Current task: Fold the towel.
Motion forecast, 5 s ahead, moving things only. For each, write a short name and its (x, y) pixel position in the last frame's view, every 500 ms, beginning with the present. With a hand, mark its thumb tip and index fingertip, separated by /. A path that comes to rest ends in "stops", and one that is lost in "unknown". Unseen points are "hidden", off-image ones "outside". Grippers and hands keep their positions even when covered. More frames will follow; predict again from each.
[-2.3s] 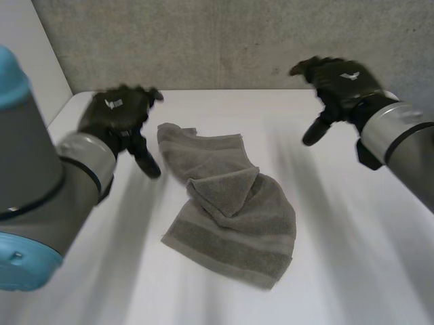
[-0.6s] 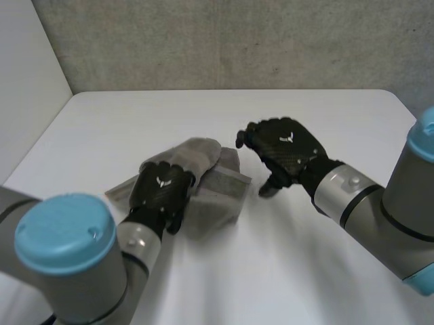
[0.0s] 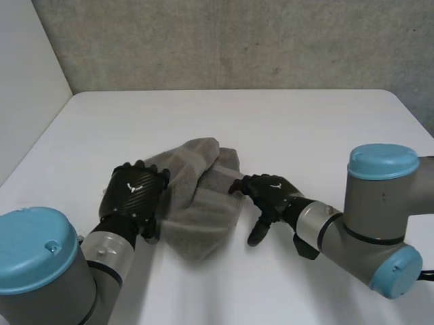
gray towel: (187, 196) (186, 206) (186, 206) (186, 206) (187, 205) (191, 187) (199, 167) (203, 162) (210, 144) (218, 163) (223, 178)
left hand: (152, 240)/(166, 179) (126, 261)/(139, 200) (130, 259)/(145, 208) (134, 258)/(150, 216) (139, 255)/(155, 217) (135, 220)/(148, 188) (125, 152)/(133, 130) (132, 108)/(138, 90) (131, 121)/(139, 100) (135, 186)/(148, 154) (141, 217)/(155, 181)
right hand: (252, 242)/(231, 191) (233, 238)/(218, 202) (241, 243)/(221, 205) (249, 247)/(224, 208) (239, 253)/(215, 216) (238, 210)/(221, 182) (261, 133)/(250, 116) (277, 108)/(263, 94) (271, 126)/(257, 111) (278, 187)/(253, 160) (298, 210)/(273, 179)

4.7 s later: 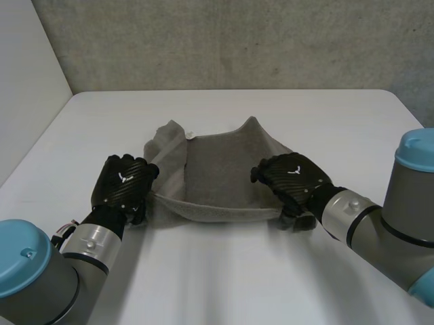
gray towel: (220, 177) (225, 178) (229, 179) (232, 179) (236, 181) (237, 181) (238, 181) (238, 179) (236, 181) (234, 186) (233, 187)
left hand: (140, 215)/(155, 177) (141, 218)/(155, 183) (142, 221)/(155, 189) (141, 228)/(155, 194) (138, 246)/(156, 204) (146, 239)/(164, 199) (154, 226)/(169, 196) (152, 217)/(167, 187) (145, 217)/(160, 186) (151, 240)/(170, 201) (166, 256)/(191, 206)
right hand: (285, 214)/(254, 179) (306, 207)/(286, 180) (328, 200)/(317, 181) (342, 198)/(335, 182) (353, 197)/(346, 181) (354, 199)/(347, 182) (352, 200)/(346, 183) (353, 197)/(346, 181) (354, 193)/(347, 177) (349, 195)/(342, 178) (346, 197)/(339, 181)

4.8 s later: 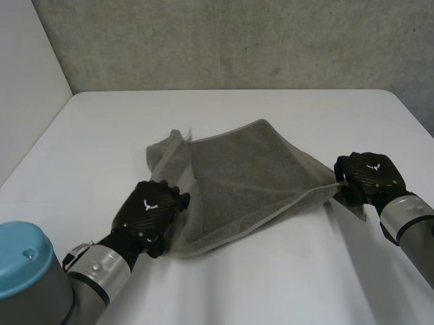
gray towel: (234, 187) (232, 187) (237, 182) (252, 170) (249, 119) (227, 80) (222, 131) (221, 153) (221, 151) (226, 147) (233, 152)
left hand: (161, 252)/(186, 202) (174, 263)/(199, 212) (159, 223)/(168, 186) (123, 141)/(134, 110) (102, 91)/(114, 64) outside (132, 164)/(144, 126) (134, 194)/(147, 161) (121, 189)/(131, 159) (113, 177)/(121, 151) (105, 174)/(112, 149)
right hand: (347, 196)/(340, 180) (345, 199)/(339, 182) (342, 200)/(336, 184) (366, 115)/(354, 94) (380, 64)/(365, 39) outside (326, 147)/(313, 121) (331, 189)/(314, 160) (332, 192)/(316, 164) (353, 171)/(340, 147) (383, 151)/(370, 131)

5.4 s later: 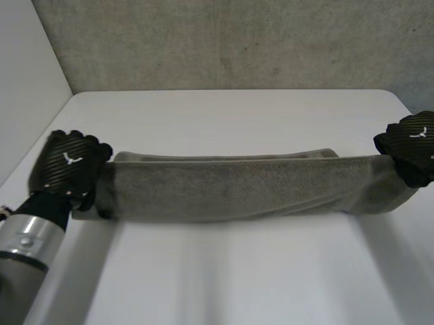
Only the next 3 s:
left hand: (92, 195)/(108, 161) (126, 165)/(136, 140) (130, 157)/(147, 107) (129, 167)/(142, 105) (136, 182)/(144, 118) (123, 191)/(128, 128) (105, 198)/(108, 138)
right hand: (403, 173)/(382, 149) (353, 157)/(336, 136) (344, 156)/(324, 114) (354, 187)/(328, 134) (361, 208)/(335, 153) (362, 207)/(341, 166) (361, 202)/(347, 179)

